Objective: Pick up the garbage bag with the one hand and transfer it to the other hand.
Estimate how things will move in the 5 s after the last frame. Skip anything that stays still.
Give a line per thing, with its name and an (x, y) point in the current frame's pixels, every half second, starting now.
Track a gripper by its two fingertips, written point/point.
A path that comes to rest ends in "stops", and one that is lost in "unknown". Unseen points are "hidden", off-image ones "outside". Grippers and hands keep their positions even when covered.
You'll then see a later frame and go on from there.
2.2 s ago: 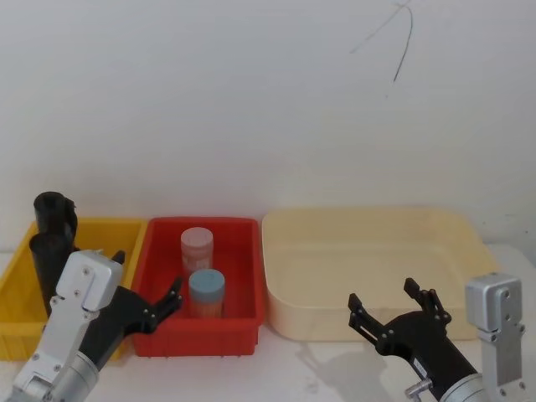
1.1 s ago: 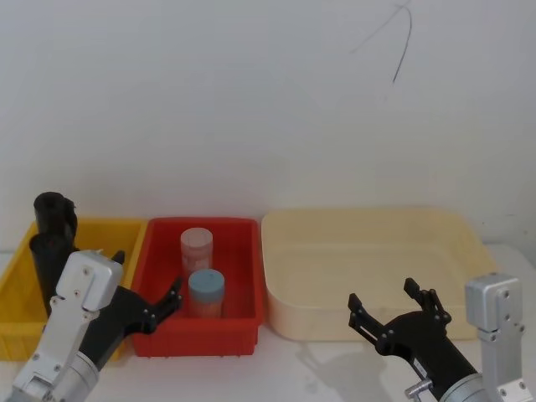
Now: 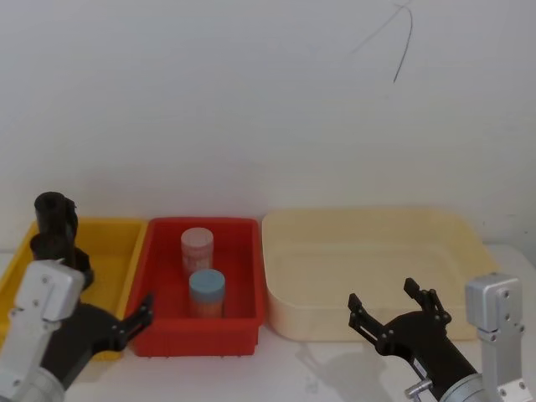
black garbage bag roll: (54, 281) (54, 281) (54, 281) (54, 280) (52, 279) (52, 277) (56, 246) (90, 223) (141, 218) (188, 218) (219, 236)
robot's left gripper: (99, 274)/(155, 298) (43, 282)/(103, 299) (23, 270)/(84, 284) (27, 252)/(87, 267) (32, 242)/(79, 254) (40, 241)/(72, 250) (49, 200)/(82, 211) (74, 144)/(106, 157) (126, 144)/(154, 159) (187, 165)/(209, 183) (238, 190)/(257, 211)
robot's right gripper: (350, 297)/(404, 281) (350, 297)/(403, 281) (350, 297)/(403, 281) (350, 297)/(404, 281) (350, 297)/(404, 281) (350, 297)/(404, 281) (350, 297)/(404, 281) (339, 294)/(390, 274) (315, 295)/(362, 267) (280, 293)/(320, 259) (246, 301)/(285, 261)

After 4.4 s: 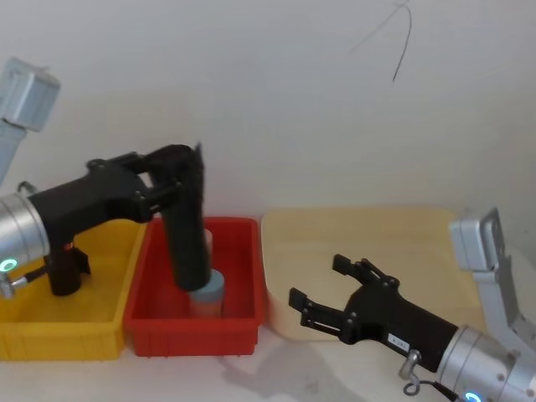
black garbage bag roll: (182, 214) (213, 232) (244, 250) (264, 265) (268, 273) (266, 273) (263, 274) (262, 272) (275, 247) (298, 216) (311, 199)
robot's left gripper: (174, 160)/(198, 177) (230, 186)/(250, 206) (256, 197)/(275, 220) (268, 204)/(285, 227) (272, 212)/(289, 236) (272, 211)/(289, 234) (272, 211)/(288, 234) (271, 209)/(289, 234) (257, 200)/(288, 241) (212, 182)/(249, 219) (154, 172)/(196, 199)
robot's right gripper: (288, 293)/(330, 260) (251, 298)/(289, 259) (235, 315)/(274, 273) (233, 326)/(273, 285) (227, 319)/(268, 280) (224, 316)/(262, 280) (230, 308)/(253, 287) (229, 308)/(252, 287) (238, 280)/(262, 264) (263, 243)/(287, 232) (283, 220)/(307, 213)

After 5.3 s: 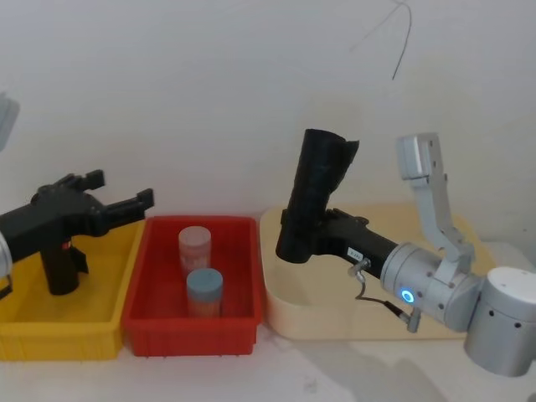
black garbage bag roll: (315, 193) (319, 260) (334, 273) stops
robot's left gripper: (114, 176)/(161, 198) (58, 196)/(110, 211) (36, 206)/(91, 218) (29, 209)/(85, 221) stops
robot's right gripper: (285, 215)/(309, 209) (288, 205)/(329, 198) (304, 187)/(348, 182) (292, 192)/(336, 180) (236, 246)/(279, 221) (199, 270)/(240, 240) (180, 277)/(220, 245) (180, 282)/(217, 251) (187, 292)/(222, 260) (187, 296)/(220, 265) (187, 289)/(209, 268)

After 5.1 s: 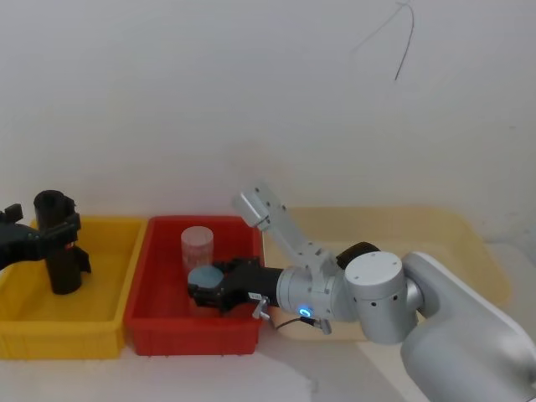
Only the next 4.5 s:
toothpick jar with blue lid: (205, 293) (198, 263) (224, 197) (270, 198) (286, 246) (284, 273) stops
robot's right gripper: (186, 288)/(209, 267) (181, 250)/(205, 231) (207, 174)/(234, 162) (263, 174)/(289, 167) (302, 191)/(336, 185) (302, 189)/(345, 175) (271, 200)/(313, 173) (234, 228)/(276, 191) (221, 238)/(263, 198) (218, 241)/(259, 201)

